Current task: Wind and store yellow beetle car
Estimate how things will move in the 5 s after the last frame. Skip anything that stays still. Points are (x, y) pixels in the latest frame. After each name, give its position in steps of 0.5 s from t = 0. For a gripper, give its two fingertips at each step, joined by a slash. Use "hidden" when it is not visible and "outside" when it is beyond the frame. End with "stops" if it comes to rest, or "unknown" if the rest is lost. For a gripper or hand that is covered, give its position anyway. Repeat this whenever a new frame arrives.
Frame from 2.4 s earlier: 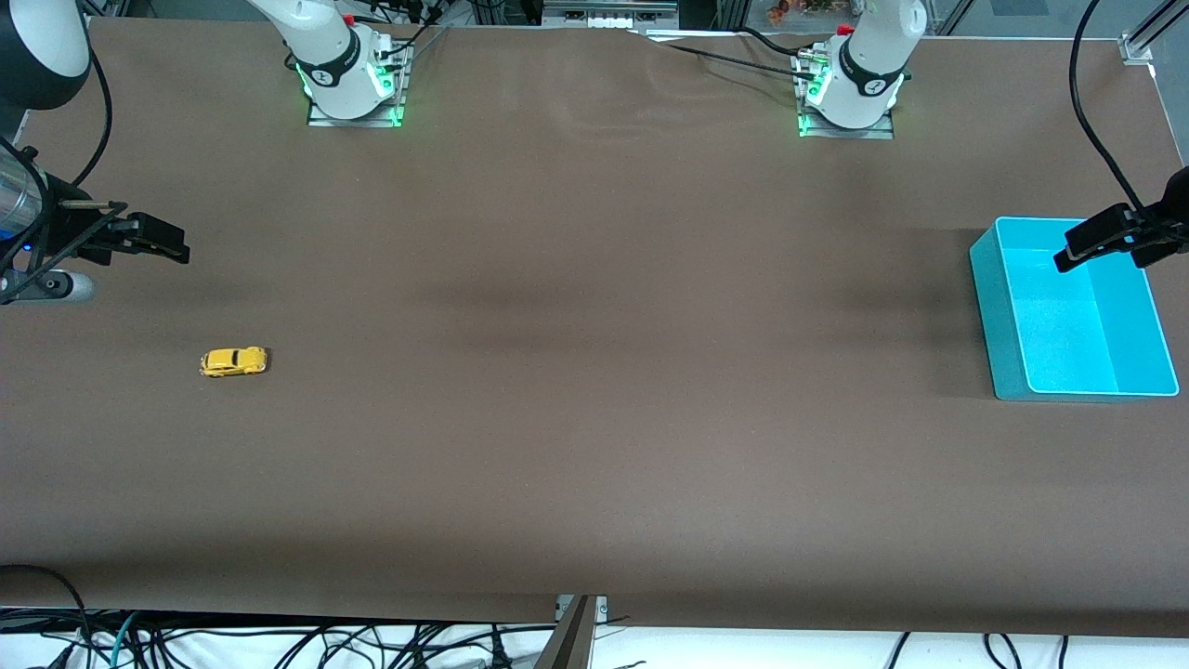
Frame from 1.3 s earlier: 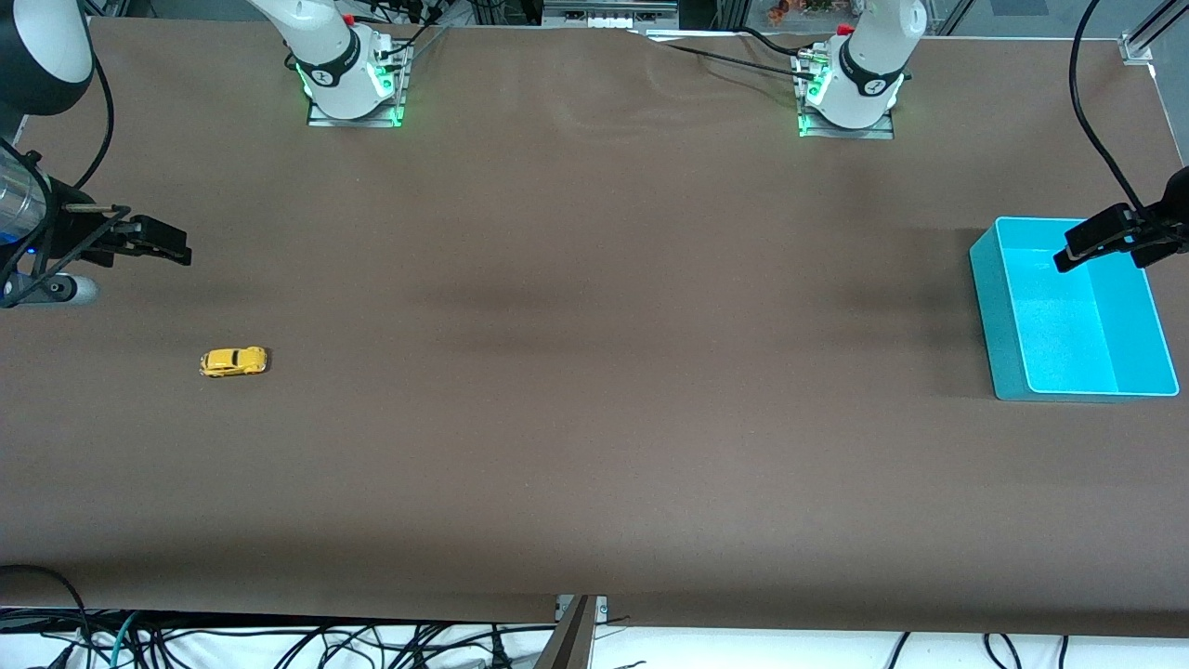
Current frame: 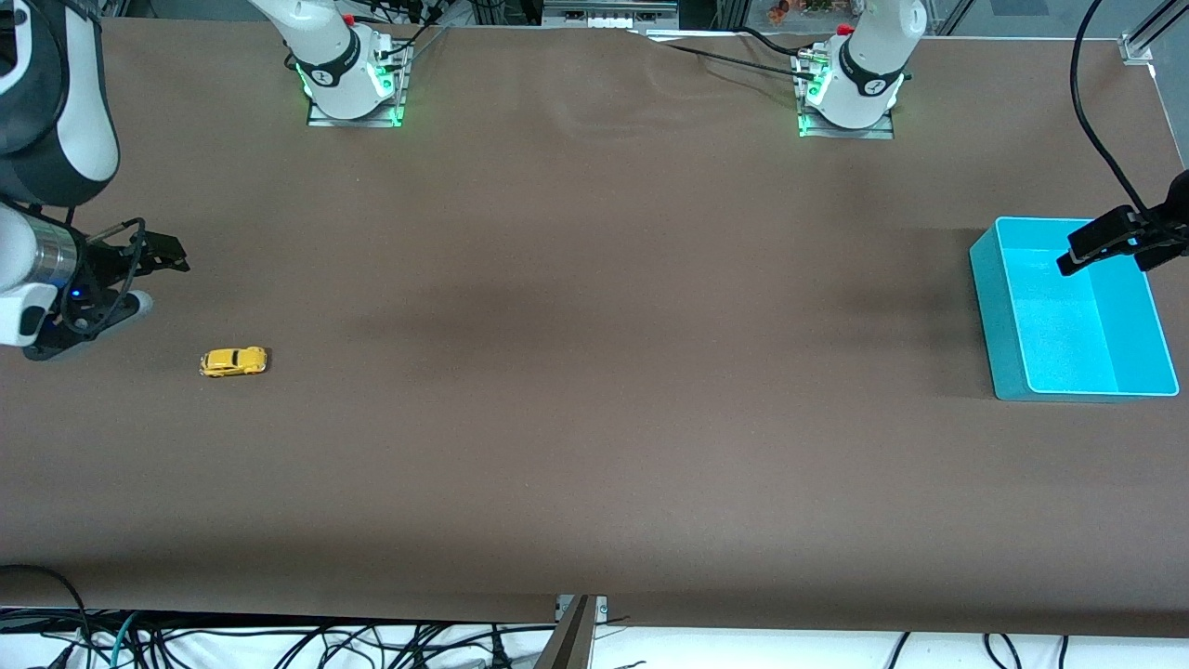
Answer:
yellow beetle toy car: (234, 362) (234, 362) (234, 362) (234, 362) (234, 362) (234, 362) (234, 356) (237, 356) (229, 358) (211, 359) (193, 358)
robot's right gripper: (120, 297)/(180, 266) (169, 358)/(198, 308) (206, 373)/(216, 321) (210, 380)/(209, 330) (221, 380)/(216, 333) (221, 380)/(216, 336) (221, 368)/(218, 344) (224, 368)/(223, 346) (217, 369)/(216, 347) (197, 369)/(197, 348) (178, 369)/(180, 347)

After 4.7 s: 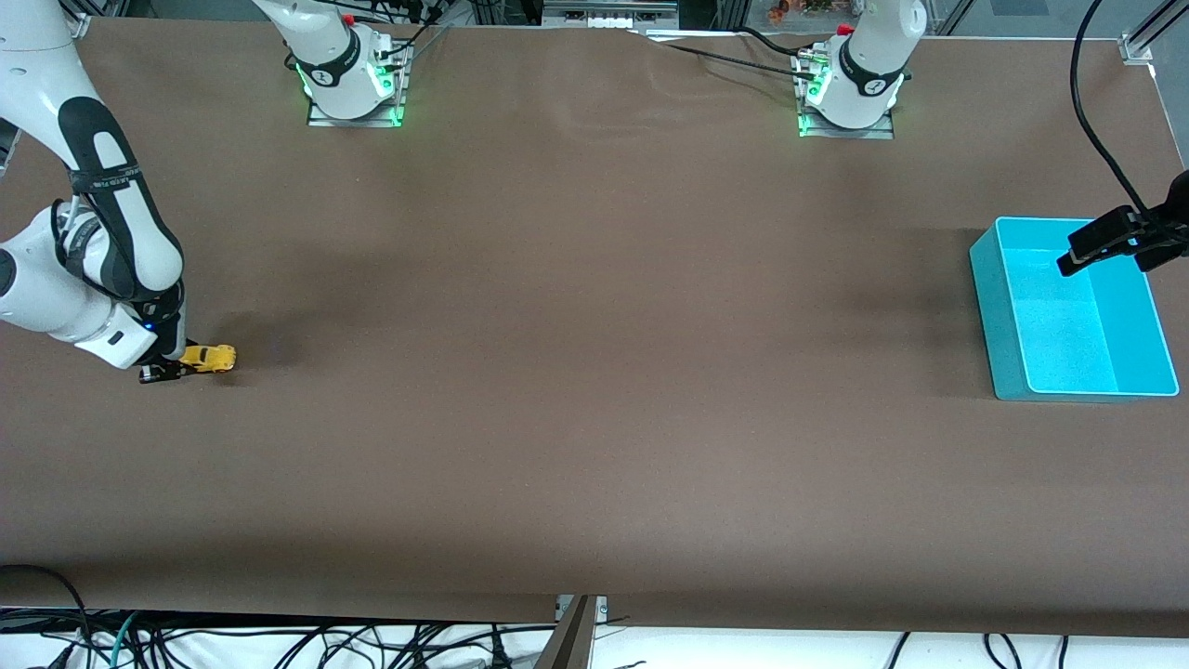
yellow beetle toy car: (204, 359) (188, 358) (179, 356) (199, 352) (260, 349) (412, 347) (520, 343) (549, 342) stops
robot's left gripper: (1064, 268)/(1136, 263) (1064, 268)/(1136, 263) (1064, 268)/(1136, 263) (1064, 268)/(1136, 263) (1064, 268)/(1136, 263) (1064, 268)/(1136, 263) (1068, 268)/(1140, 262) (1089, 272)/(1165, 264) (1042, 307)/(1108, 298) (987, 322)/(1041, 294) (869, 334)/(917, 296)
robot's right gripper: (189, 369)/(190, 348) (172, 368)/(174, 346) (156, 367)/(159, 345) (169, 370)/(174, 335) (166, 385)/(170, 340) (165, 387)/(169, 341) (162, 387)/(165, 341) (162, 390)/(165, 343) (155, 396)/(157, 348) (142, 405)/(151, 354) (125, 418)/(150, 366)

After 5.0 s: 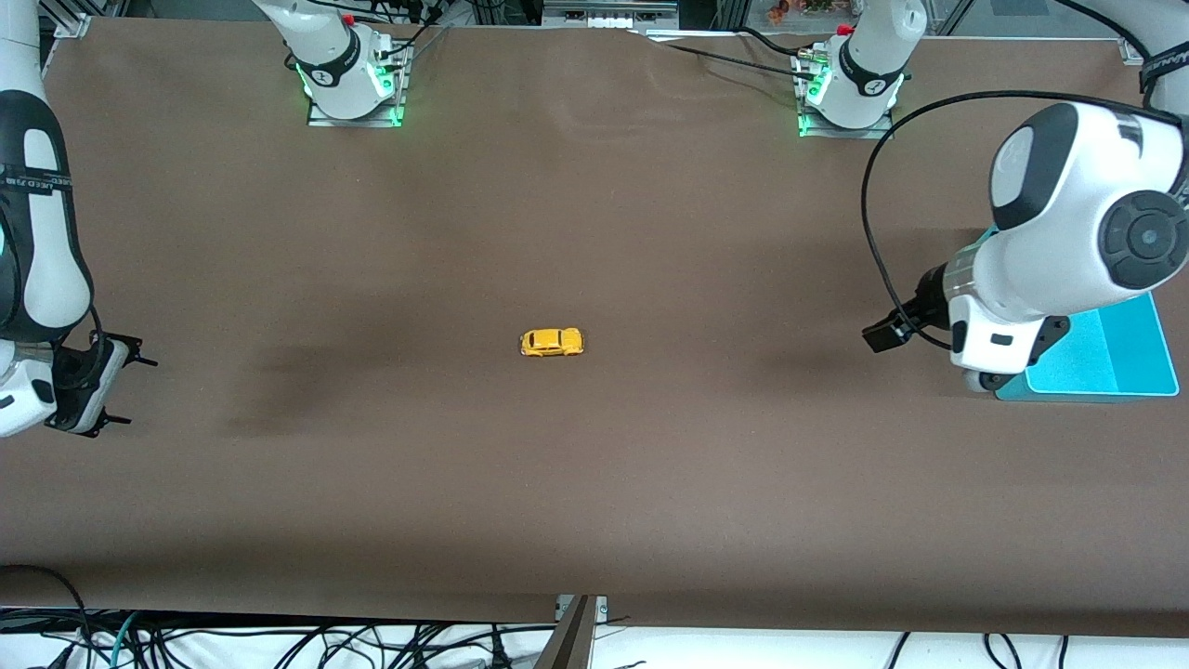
yellow beetle toy car: (552, 342) (552, 342) (552, 342) (552, 342) (552, 342) (552, 342) (552, 342) (552, 342) (553, 343) (577, 354) (682, 398)
robot's left gripper: (869, 334)/(917, 296) (795, 316)/(845, 280) (746, 321)/(782, 272) (657, 346)/(673, 291) (572, 332)/(578, 281) (578, 360)/(579, 312) (570, 365)/(566, 318) (557, 368)/(553, 323) (547, 355)/(545, 320) (568, 362)/(566, 340) (680, 409)/(676, 384)
robot's right gripper: (125, 418)/(150, 365) (120, 425)/(159, 376) (125, 411)/(175, 370) (120, 382)/(180, 355) (95, 343)/(161, 316) (80, 314)/(150, 287) (120, 285)/(190, 275) (127, 261)/(196, 258) (139, 257)/(207, 257) stops

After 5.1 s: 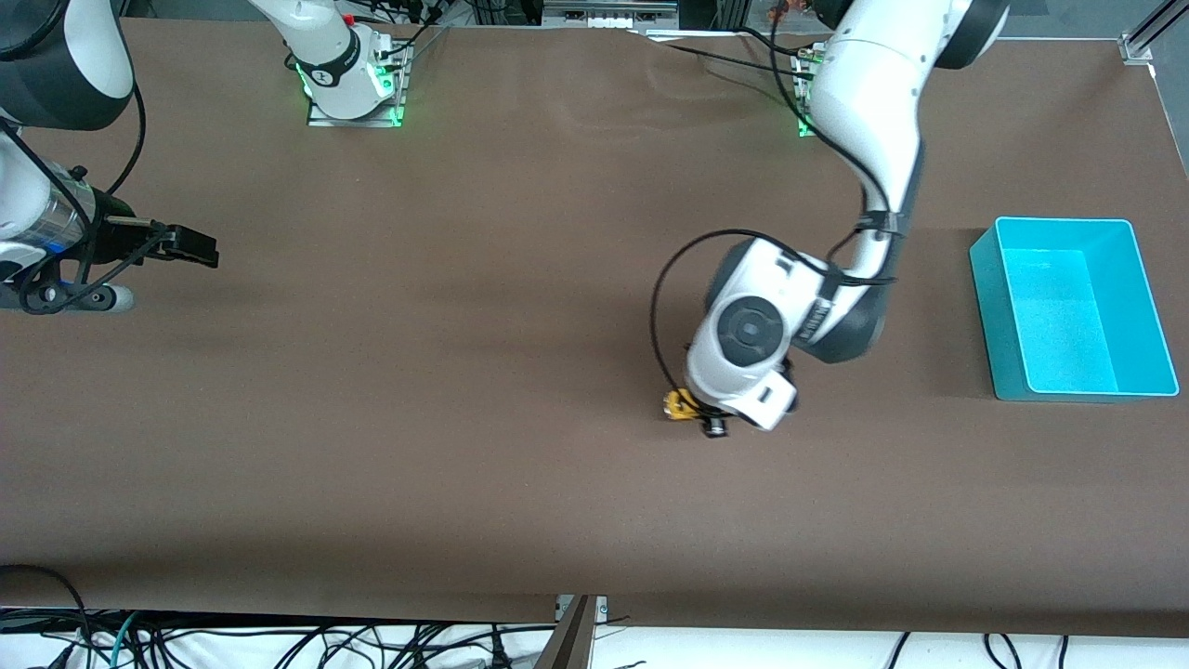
yellow beetle toy car: (699, 405) (825, 422) (875, 381) (950, 324) (1048, 296) (1072, 288) (1057, 283) (1043, 277) stops
robot's left gripper: (702, 416)/(697, 390) (830, 435)/(822, 407) (877, 397)/(875, 369) (945, 339)/(953, 313) (1062, 310)/(1067, 285) (1082, 304)/(1078, 281) (1051, 296)/(1048, 274) (1036, 287)/(1031, 266) (1068, 300)/(1059, 257) (1181, 332)/(1169, 276) (1169, 285)/outside

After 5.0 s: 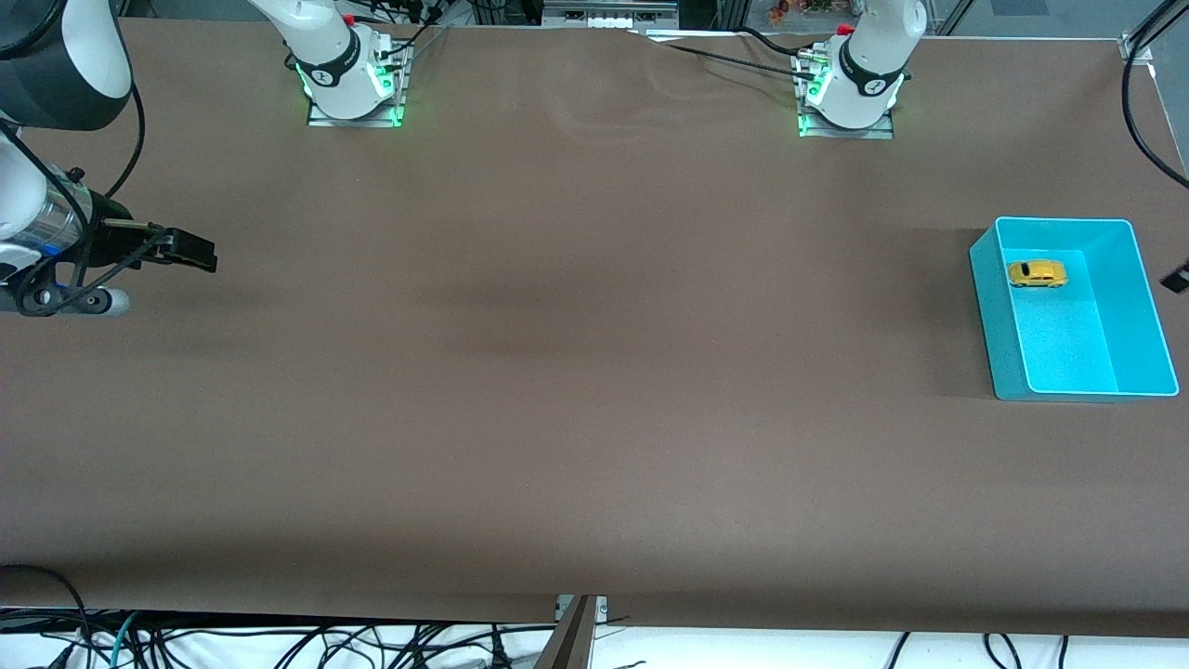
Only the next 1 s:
robot's left gripper: (1170, 286)/outside (1045, 252)/(1110, 231) (1009, 234)/(1079, 220)

